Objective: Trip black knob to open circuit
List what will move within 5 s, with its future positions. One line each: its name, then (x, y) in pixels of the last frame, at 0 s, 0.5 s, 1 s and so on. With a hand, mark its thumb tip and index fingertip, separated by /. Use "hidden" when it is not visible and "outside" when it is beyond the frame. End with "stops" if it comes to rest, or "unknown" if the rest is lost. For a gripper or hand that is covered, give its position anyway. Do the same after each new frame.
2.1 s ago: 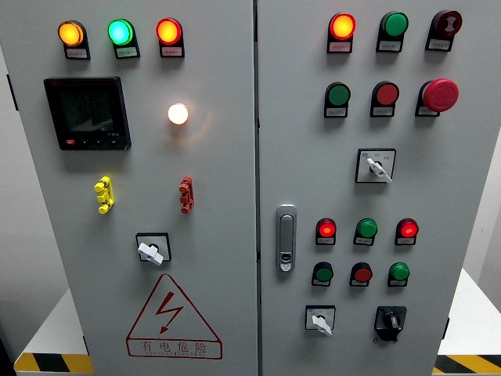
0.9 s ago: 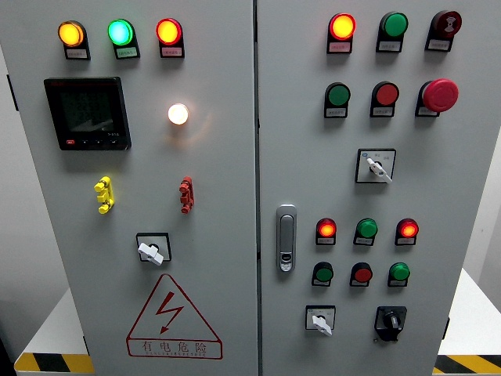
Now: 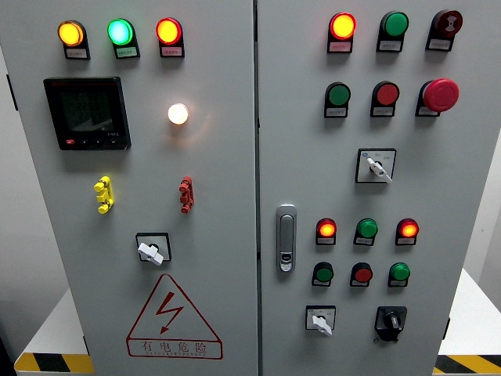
right robot hand: outside outside outside outside (421, 374)/(423, 358) (413, 374)/(415, 345) (405, 371)/(408, 340) (401, 366)/(403, 336) (398, 363)/(400, 334) (391, 362)/(396, 334) (388, 361)/(394, 333)

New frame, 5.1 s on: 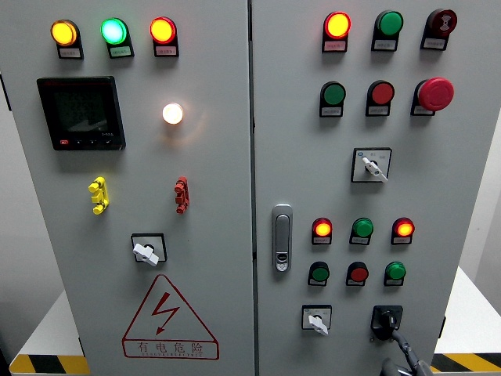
right robot hand: (387, 361)/(394, 333) (386, 362)/(393, 334) (384, 361)/(391, 334) (383, 361)/(390, 334) (382, 361)/(389, 334) (381, 362)/(387, 334) (380, 363)/(385, 335) (387, 362)/(391, 335) (400, 363)/(402, 335) (413, 372)/(415, 342) (416, 374)/(418, 355)

